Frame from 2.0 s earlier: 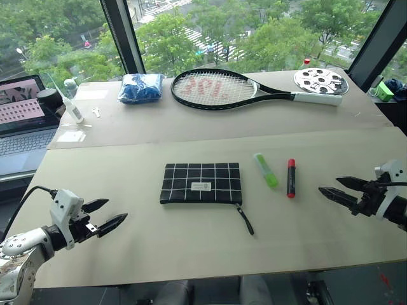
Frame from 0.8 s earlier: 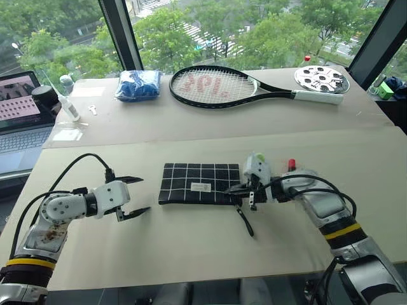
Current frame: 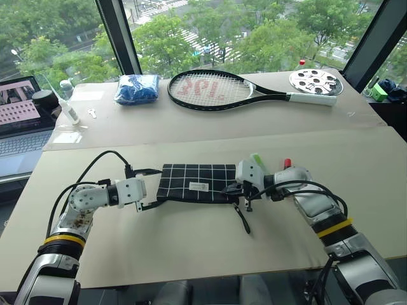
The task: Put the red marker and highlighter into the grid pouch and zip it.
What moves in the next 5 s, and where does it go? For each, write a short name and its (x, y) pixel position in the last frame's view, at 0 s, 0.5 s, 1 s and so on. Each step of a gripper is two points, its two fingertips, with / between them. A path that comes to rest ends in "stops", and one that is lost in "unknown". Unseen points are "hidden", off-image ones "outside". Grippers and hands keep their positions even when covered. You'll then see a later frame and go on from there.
black grid pouch: (198, 184) (198, 181) (196, 177) (188, 164) (189, 158) (192, 154) (192, 153) (192, 153) (194, 152) (197, 153) (200, 152)
red-capped black marker: (287, 178) (288, 178) (287, 177) (287, 177) (285, 176) (285, 176) (284, 175) stops
left gripper: (163, 172)/(167, 200) (171, 179)/(173, 196) (180, 189)/(179, 191) (174, 182)/(174, 184) (176, 175)/(176, 178) (178, 172)/(178, 175) (179, 170)/(178, 173) (179, 168)/(178, 171) (180, 167)/(180, 171) (181, 166)/(181, 169) (184, 164)/(184, 167)
right gripper: (224, 189)/(220, 193) (227, 176)/(222, 183) (230, 159)/(223, 170) (268, 146)/(258, 156) (240, 161)/(230, 173) (229, 157)/(221, 164) (220, 159)/(216, 162) (205, 163)/(202, 165) (185, 171)/(183, 174) (194, 174)/(189, 178) (241, 167)/(230, 172)

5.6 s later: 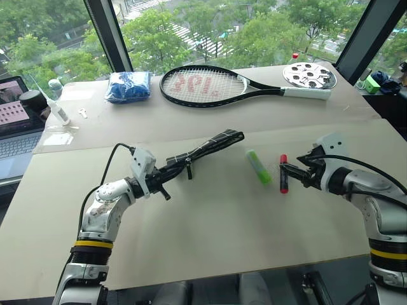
red-capped black marker: (284, 174) (284, 174) (282, 174) (283, 158) (271, 142) (240, 156) (235, 155) (231, 155) (237, 153) (240, 148) (226, 157)
right gripper: (296, 158)/(279, 165) (296, 162)/(280, 169) (288, 167)/(274, 172) (284, 157)/(276, 161) (275, 141)/(269, 147) (244, 152)/(242, 161) (239, 151)/(237, 159) (234, 150)/(233, 158) (241, 148)/(240, 157) (243, 144)/(242, 153) (222, 154)/(221, 162)

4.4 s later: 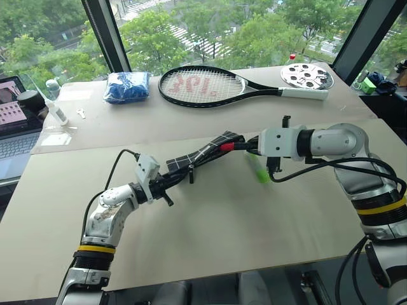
black grid pouch: (205, 153) (204, 156) (204, 157) (205, 153) (205, 153) (205, 153) (204, 153) (204, 153) (204, 153) (203, 155) (192, 157)
red-capped black marker: (244, 146) (226, 157) hidden hidden hidden hidden hidden hidden hidden hidden hidden
green highlighter: (258, 166) (257, 166) (255, 166) (255, 166) (256, 166) (256, 166) (255, 159) (253, 152) (247, 148) (238, 153) (220, 161)
right gripper: (247, 142)/(246, 151) (226, 152)/(226, 161) (203, 159)/(203, 168) (217, 152)/(213, 167) (241, 159)/(233, 172) (259, 166)/(248, 176) (260, 157)/(252, 169) (261, 149)/(256, 161) (255, 142)/(252, 155) (244, 146)/(243, 158) (219, 155)/(219, 167)

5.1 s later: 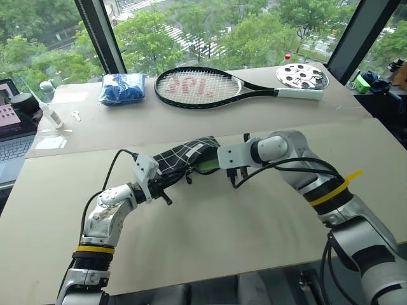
black grid pouch: (189, 158) (181, 152) (191, 147) (194, 152) (193, 151) (200, 151) (202, 151) (203, 151) (203, 151) (204, 152) (213, 158)
green highlighter: (216, 163) (200, 157) (209, 143) (203, 156) hidden hidden hidden hidden hidden hidden hidden
left gripper: (186, 168)/(187, 170) (183, 166)/(184, 168) (187, 167)/(188, 170) (188, 168)/(188, 170) (188, 166)/(188, 169) (186, 164)/(186, 166) (186, 163)/(186, 165) (186, 162)/(187, 165) (186, 162)/(187, 165) (188, 164)/(189, 166) (196, 170)/(196, 173)
right gripper: (213, 157)/(214, 169) (199, 150)/(199, 163) (209, 136)/(208, 148) (201, 147)/(201, 162) (205, 135)/(205, 157) (236, 124)/(226, 151) (213, 174)/(201, 192) (194, 169)/(181, 184) (191, 169)/(188, 172) (206, 166)/(203, 168) (241, 167)/(236, 172)

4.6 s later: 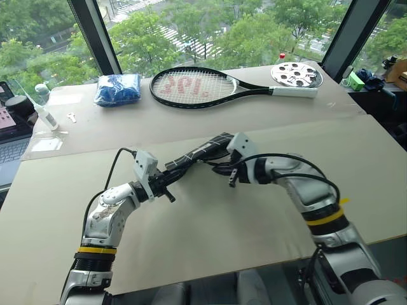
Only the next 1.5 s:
black grid pouch: (203, 152) (215, 159) (226, 166) (236, 173)
left gripper: (188, 165)/(189, 167) (198, 171)/(198, 174) (207, 178)/(207, 181) (215, 184)/(214, 187)
right gripper: (215, 166)/(212, 169) (248, 167)/(243, 173) (281, 167)/(273, 177) (297, 166)/(288, 179)

